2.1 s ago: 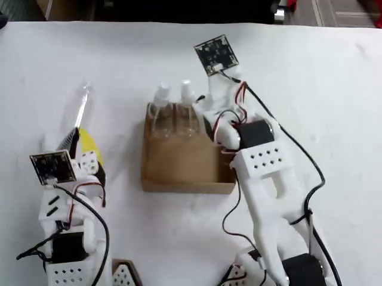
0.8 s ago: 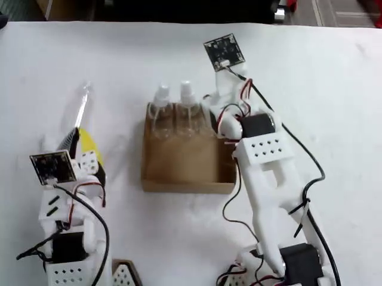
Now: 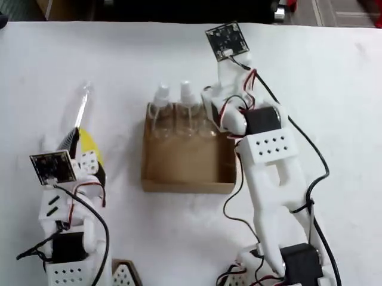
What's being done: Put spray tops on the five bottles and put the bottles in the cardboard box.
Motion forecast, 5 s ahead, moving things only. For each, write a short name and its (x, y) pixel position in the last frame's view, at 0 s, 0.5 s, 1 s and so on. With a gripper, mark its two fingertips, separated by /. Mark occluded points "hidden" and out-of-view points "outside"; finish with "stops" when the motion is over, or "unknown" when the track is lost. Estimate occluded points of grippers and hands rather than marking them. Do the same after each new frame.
right gripper: (208, 88)/(221, 88) (208, 92)/(223, 91) (206, 99)/(222, 97) (209, 113)/(225, 109) (213, 126)/(228, 122) (214, 145)/(227, 140) (210, 135)/(217, 133) (208, 131)/(214, 129) (207, 129)/(213, 127) (207, 133)/(213, 132) (210, 135)/(216, 134)

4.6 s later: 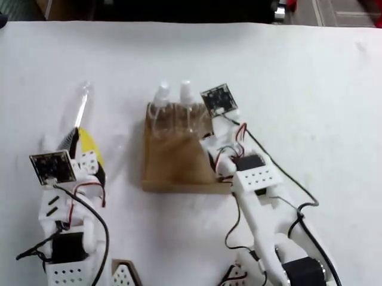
left gripper: (76, 127)/(81, 128) (76, 127)/(81, 128) (76, 127)/(81, 128) (77, 128)/(82, 129) (76, 129)/(80, 129) (79, 150)/(88, 155) (84, 177)/(98, 187) (88, 192)/(105, 203) (93, 191)/(110, 204) (94, 191)/(110, 201) (93, 185)/(106, 193)
right gripper: (207, 135)/(213, 133) (211, 136)/(217, 134) (215, 136)/(221, 135) (215, 139)/(221, 138) (248, 126)/(253, 127) (261, 121)/(265, 122) (266, 119)/(270, 120) (269, 117)/(273, 119) (264, 117)/(269, 118) stops

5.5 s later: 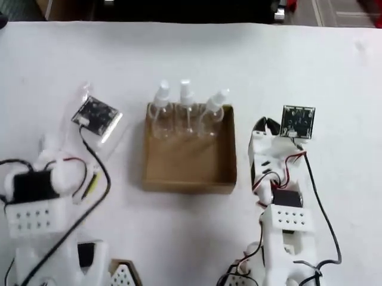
clear bottle without top: (104, 145) (88, 136) (112, 148) (94, 165) (91, 156) (93, 144) (104, 144) (99, 148) (100, 149) (98, 156) (93, 167)
left gripper: (78, 173)/(91, 182) (67, 169)/(81, 176) (87, 173)/(99, 182) (69, 184)/(83, 193) (63, 169)/(75, 179) (68, 146)/(77, 156) (81, 144)/(90, 154) (75, 146)/(84, 157) (77, 148)/(85, 159) (73, 160)/(84, 173) (64, 180)/(77, 198)
right gripper: (263, 117)/(268, 118) (272, 107)/(277, 107) (194, 145)/(199, 141) (209, 144)/(214, 142) stops

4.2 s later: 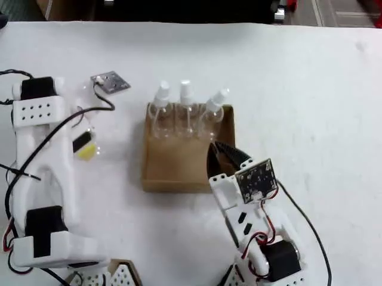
clear bottle without top: (101, 149) (96, 160) (91, 171) (88, 178) (89, 178) (89, 177) (84, 169) (83, 150) (118, 142) (168, 155) (186, 164)
left gripper: (79, 148)/(88, 159) (70, 168)/(81, 183) (60, 189)/(74, 208) (53, 199)/(69, 220) (57, 197)/(72, 216) (62, 197)/(75, 214) (54, 192)/(64, 204) (49, 179)/(60, 190) (82, 167)/(93, 179) (131, 167)/(139, 181) (152, 169)/(159, 184)

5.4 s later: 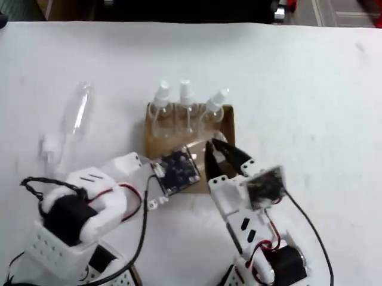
clear bottle without top: (190, 159) (185, 155) (180, 151) (176, 151) (171, 153) (167, 155) (163, 159) stops
left gripper: (158, 164)/(165, 179) (167, 154)/(176, 169) (175, 143)/(187, 159) (173, 141)/(185, 155) (168, 141)/(181, 152) (165, 141)/(178, 150) (164, 146)/(178, 154) (160, 149)/(174, 159) (158, 148)/(177, 160) (149, 146)/(171, 160) (111, 141)/(126, 150)
right gripper: (208, 141)/(213, 139) (204, 144)/(208, 142) (201, 148)/(204, 146) (222, 140)/(226, 138) (249, 129)/(253, 128) (269, 120)/(274, 120) (263, 119)/(268, 119) stops

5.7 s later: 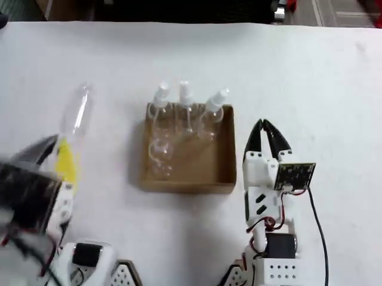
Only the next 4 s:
left gripper: (58, 135)/(64, 137) (56, 140)/(61, 143) (36, 144)/(48, 149) (24, 149)/(42, 154) (33, 149)/(50, 152) (40, 140)/(57, 140) (48, 137)/(62, 134) (47, 140)/(58, 139) (44, 142)/(54, 141)
right gripper: (260, 119)/(265, 119) (260, 119)/(265, 119) (260, 119)/(266, 119) (254, 121)/(261, 120) (246, 122)/(254, 122) stops

